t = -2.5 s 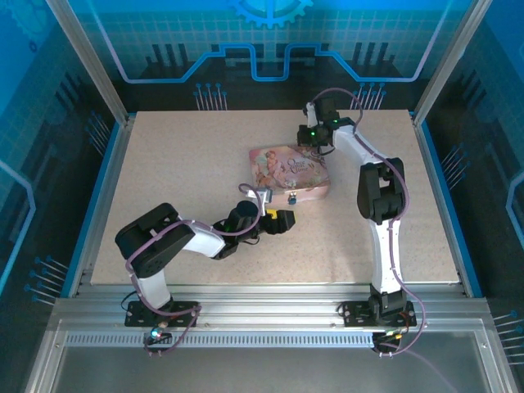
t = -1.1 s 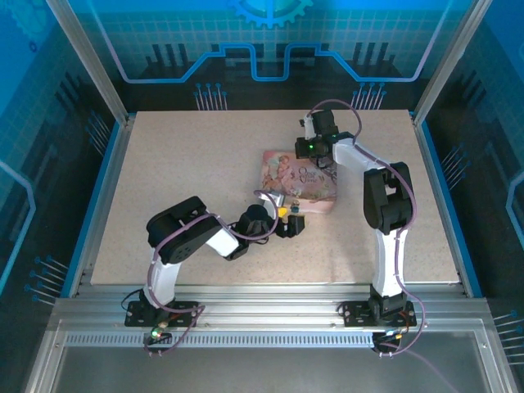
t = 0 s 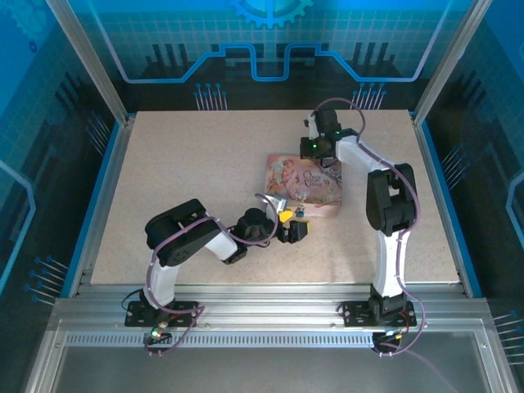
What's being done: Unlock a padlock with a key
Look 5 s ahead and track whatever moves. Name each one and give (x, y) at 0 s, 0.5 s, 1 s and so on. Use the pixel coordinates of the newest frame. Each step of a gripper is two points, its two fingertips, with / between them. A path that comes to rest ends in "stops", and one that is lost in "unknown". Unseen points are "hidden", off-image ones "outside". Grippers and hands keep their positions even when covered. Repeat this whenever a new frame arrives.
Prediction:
pink illustrated tin box: (304, 184) (306, 183) (306, 183) (304, 182) (302, 182) (300, 182) (297, 182) (294, 184) (291, 185) stops
robot's left gripper: (291, 209)/(309, 218) (294, 206)/(313, 216) (297, 208)/(316, 218) (293, 207)/(315, 218) (300, 208)/(319, 218) (299, 207)/(315, 213) (295, 206)/(313, 211) (293, 209)/(304, 213) (288, 210)/(302, 213) (280, 208)/(299, 211) (284, 211)/(296, 213)
robot's right gripper: (305, 148)/(306, 148) (334, 140)/(335, 140) (338, 151)/(339, 151) (336, 150)/(337, 150) (333, 149)/(334, 149) (332, 149)/(332, 149) (330, 150)/(331, 150) (326, 152)/(326, 152) (323, 153)/(324, 153) stops

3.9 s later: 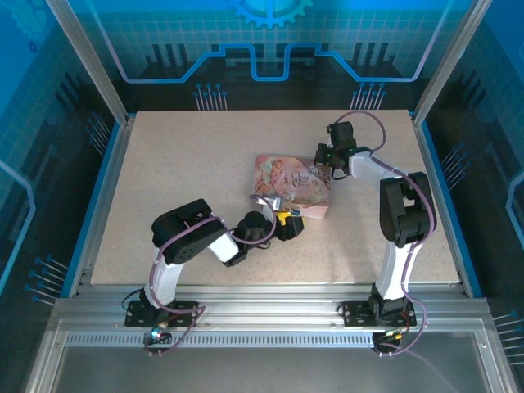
small blue padlock: (295, 212) (292, 212) (290, 213) (287, 213) (286, 213) (285, 213) (284, 213) hidden hidden hidden hidden
robot's left gripper: (289, 210)/(303, 214) (282, 208)/(300, 212) (284, 210)/(297, 212) (284, 211)/(295, 214) (289, 212)/(301, 215) (286, 214)/(293, 216) (286, 214)/(288, 214) (286, 215)/(288, 215) (292, 212)/(294, 212) (296, 209)/(298, 209) (299, 203)/(301, 203)
robot's right gripper: (324, 152)/(324, 153) (322, 153)/(322, 153) (321, 153)/(322, 153) (321, 154)/(321, 154) (320, 154)/(321, 154) (320, 155)/(320, 155) (320, 155)/(320, 155) (321, 155)/(322, 156) (333, 148)/(334, 148) (336, 153)/(336, 153) (328, 182)/(328, 182)

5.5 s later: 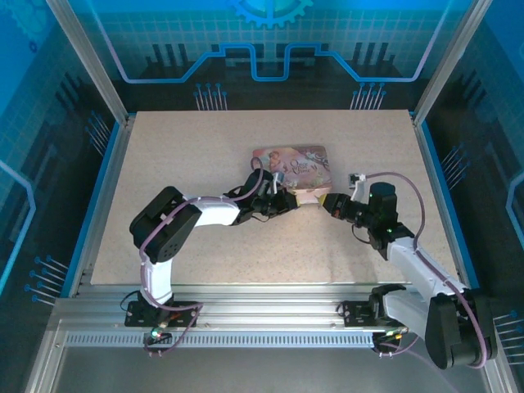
pink illustrated tin box: (292, 176) (289, 173) (289, 172) (289, 171) (289, 171) (289, 170) (289, 169) (288, 167) (286, 165) (284, 164) (282, 161)
small silver key: (317, 199) (311, 206) (304, 210) (299, 205) (299, 204) (299, 203) (299, 201) (299, 198) (298, 197) (296, 195) (294, 192)
robot's left gripper: (295, 200)/(297, 199) (292, 194)/(293, 193) (292, 193)/(294, 192) (293, 192)/(294, 191) (294, 190)/(295, 190) (294, 190)/(295, 190) (294, 190)/(296, 189) (294, 187)/(296, 186) stops
robot's right gripper: (323, 195)/(323, 195) (314, 202)/(314, 202) (309, 208)/(309, 208) (305, 203)/(305, 204) (305, 201)/(305, 201) (305, 201)/(305, 201) (305, 199)/(305, 199) (305, 195)/(305, 195) (304, 195)/(304, 196) (303, 194)/(303, 194) (301, 190)/(301, 191)

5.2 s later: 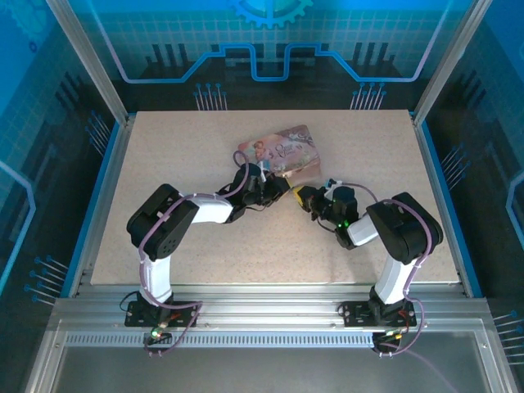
pink illustrated tin box: (280, 160) (280, 160) (283, 167) (285, 172) (285, 175) stops
small silver key: (292, 190) (292, 190) (292, 199) (291, 205) (291, 206) hidden hidden hidden hidden hidden hidden
robot's left gripper: (290, 183)/(291, 182) (289, 183)/(290, 182) (289, 192)/(290, 191) (288, 198)/(289, 197) stops
robot's right gripper: (297, 188)/(297, 188) (296, 188)/(296, 189) (296, 196)/(297, 199) (308, 201)/(311, 205) (301, 212)/(309, 213) (291, 209)/(301, 208) (289, 208)/(298, 207) (293, 207)/(293, 206) (289, 209)/(294, 208) (291, 209)/(302, 206) (287, 209)/(296, 207)

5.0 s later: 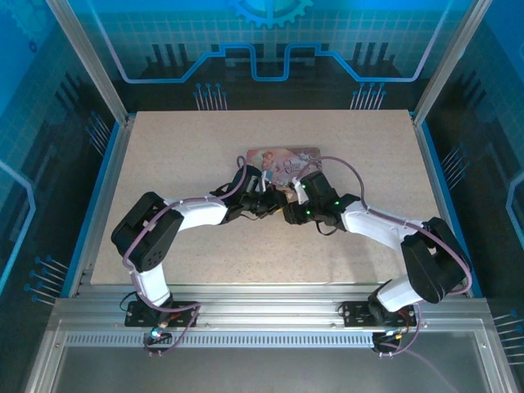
pink illustrated tin box: (283, 177) (283, 177) (283, 178) (284, 177) (284, 177) (285, 179) (285, 181) (285, 182) (284, 184) (281, 188) (281, 188)
robot's left gripper: (287, 199)/(288, 199) (286, 198)/(287, 198) (280, 206)/(286, 202) (266, 204)/(272, 199) (265, 203)/(272, 198) (258, 199)/(266, 193) (251, 193)/(259, 188) (245, 199)/(262, 189) (237, 216)/(257, 207) (230, 226)/(251, 217) (229, 227)/(250, 219)
robot's right gripper: (287, 209)/(296, 207) (289, 207)/(290, 207) (288, 214)/(288, 214) (287, 215)/(287, 215) (289, 216)/(289, 216) (291, 217)/(291, 216) (286, 219)/(287, 218) (286, 219)/(286, 219) (285, 219)/(285, 218) (283, 226)/(284, 225) (284, 225)/(284, 224)

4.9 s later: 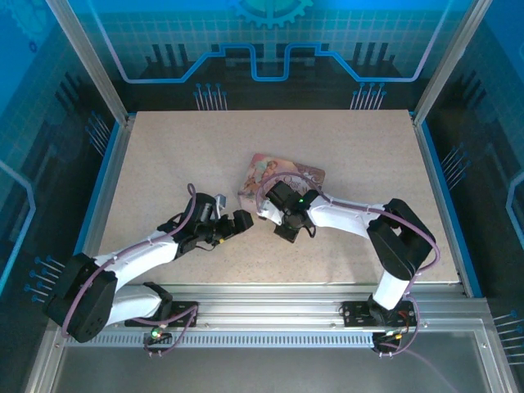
pink illustrated tin box: (281, 188) (281, 189) (280, 190) (278, 190) (276, 190) (273, 191) (271, 190) (268, 190) stops
robot's left gripper: (229, 227)/(250, 218) (229, 228)/(250, 219) (228, 230)/(249, 221) (228, 230)/(249, 221) (226, 231)/(248, 222) (226, 230)/(247, 222) (224, 232)/(246, 223) (219, 232)/(240, 221) (215, 227)/(235, 217) (215, 225)/(237, 215) (217, 221)/(239, 211)
robot's right gripper: (284, 225)/(284, 225) (285, 224)/(285, 223) (283, 222)/(283, 221) (279, 222)/(280, 221) (275, 222)/(275, 221) (279, 223)/(279, 222) (271, 220)/(271, 219) (265, 218)/(265, 217) (266, 212)/(266, 211) (296, 195)/(297, 194) (344, 194)/(344, 194)

